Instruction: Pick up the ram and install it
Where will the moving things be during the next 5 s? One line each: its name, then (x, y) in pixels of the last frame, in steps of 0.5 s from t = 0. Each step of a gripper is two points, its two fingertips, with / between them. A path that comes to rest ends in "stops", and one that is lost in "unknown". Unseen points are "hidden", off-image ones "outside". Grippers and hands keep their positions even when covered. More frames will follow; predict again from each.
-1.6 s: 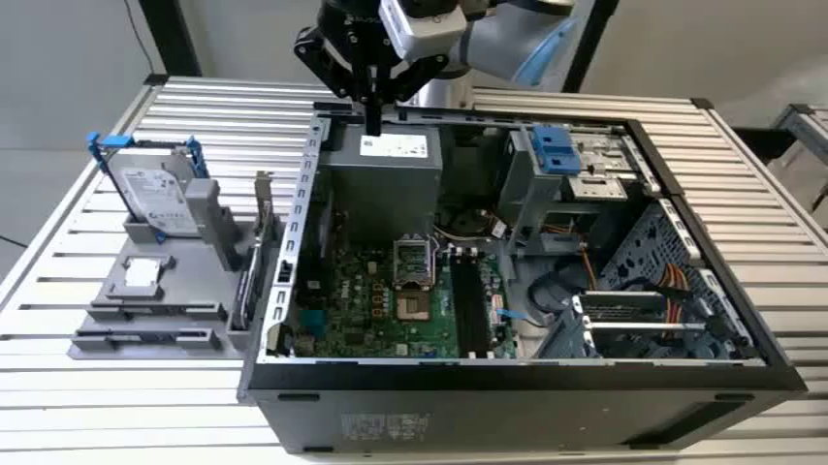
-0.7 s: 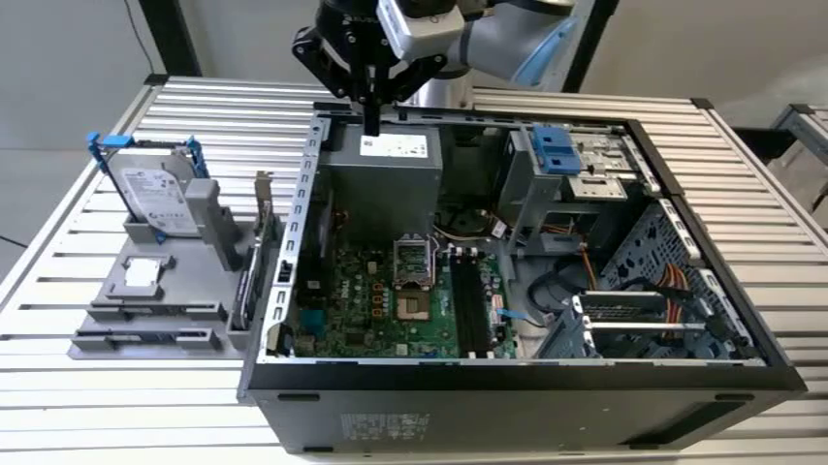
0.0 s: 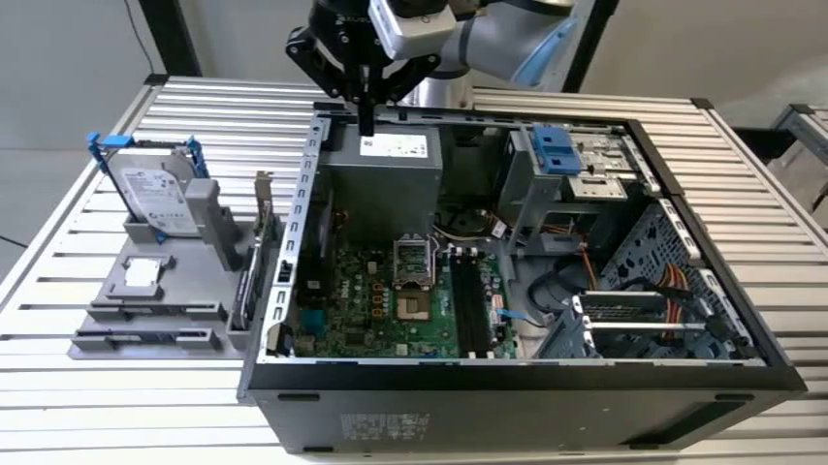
robot gripper: (364, 134)/(371, 134) (360, 134)/(367, 134) (356, 134)/(364, 134) (353, 134)/(361, 134) (351, 134)/(358, 134) (348, 134)/(356, 134) (346, 134)/(354, 134) (343, 134)/(351, 134) (341, 134)/(349, 134) stops

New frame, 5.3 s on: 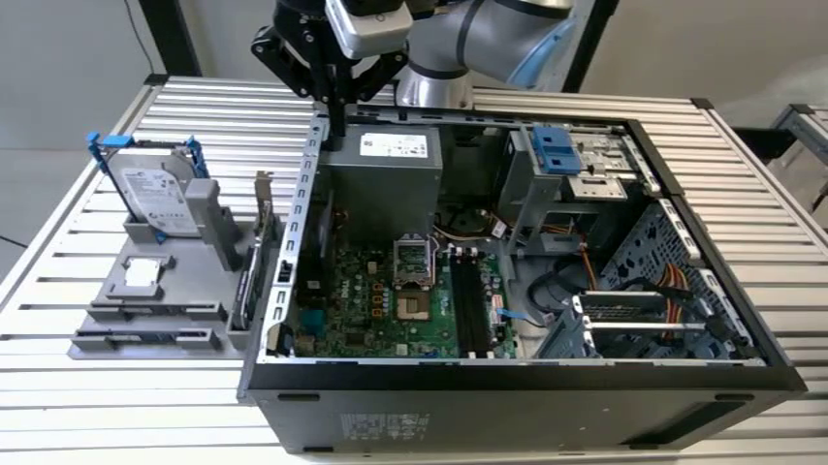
robot gripper: (335, 134)/(343, 134) (331, 134)/(339, 134) (328, 134)/(336, 134) (326, 134)/(334, 134) (325, 134)/(332, 134) (323, 134)/(331, 134) (322, 134)/(330, 134) (321, 134)/(329, 134) (318, 134)/(325, 134) (314, 134)/(322, 134) (311, 134)/(318, 134)

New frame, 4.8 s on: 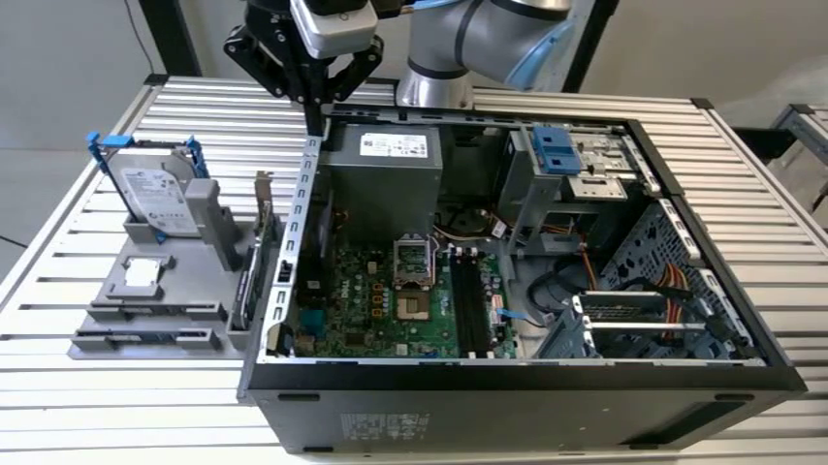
robot gripper: (312, 134)/(320, 134) (309, 134)/(317, 134) (306, 134)/(314, 134) (304, 134)/(312, 134) (300, 134)/(308, 134) (296, 134)/(304, 134) (292, 134)/(300, 134) (288, 134)/(296, 134) (284, 134)/(292, 134) (280, 134)/(288, 134) (275, 134)/(283, 134)

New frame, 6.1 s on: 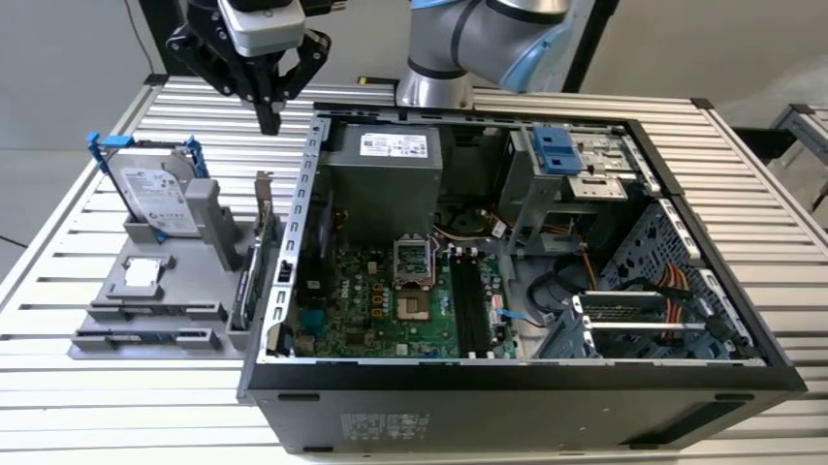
robot gripper: (265, 133)/(273, 133) (262, 133)/(269, 133) (258, 133)/(265, 133) (254, 133)/(261, 133) (250, 133)/(257, 133) (246, 133)/(254, 133) (242, 133)/(250, 133) (238, 133)/(246, 133) (234, 133)/(242, 133) stops

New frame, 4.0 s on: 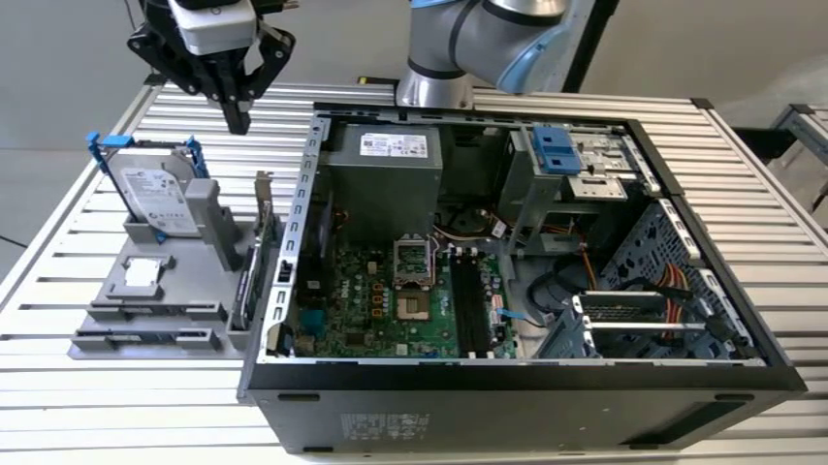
robot gripper: (234, 133)/(242, 133) (231, 133)/(239, 133) (228, 133)/(235, 133) (224, 133)/(232, 133) (221, 133)/(229, 133) (217, 133)/(225, 133) (213, 132)/(221, 132) (209, 132)/(217, 132) (206, 132)/(214, 132) (202, 132)/(210, 132) (199, 132)/(207, 132)

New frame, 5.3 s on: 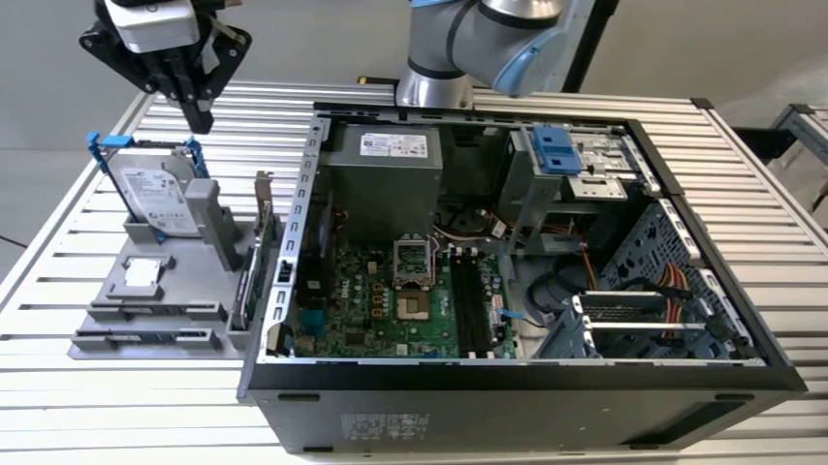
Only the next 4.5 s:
robot gripper: (197, 132)/(204, 132) (193, 132)/(201, 132) (189, 132)/(197, 132) (186, 132)/(193, 132) (182, 132)/(190, 132) (181, 132)/(188, 132) (178, 132)/(186, 132) (175, 132)/(182, 132) stops

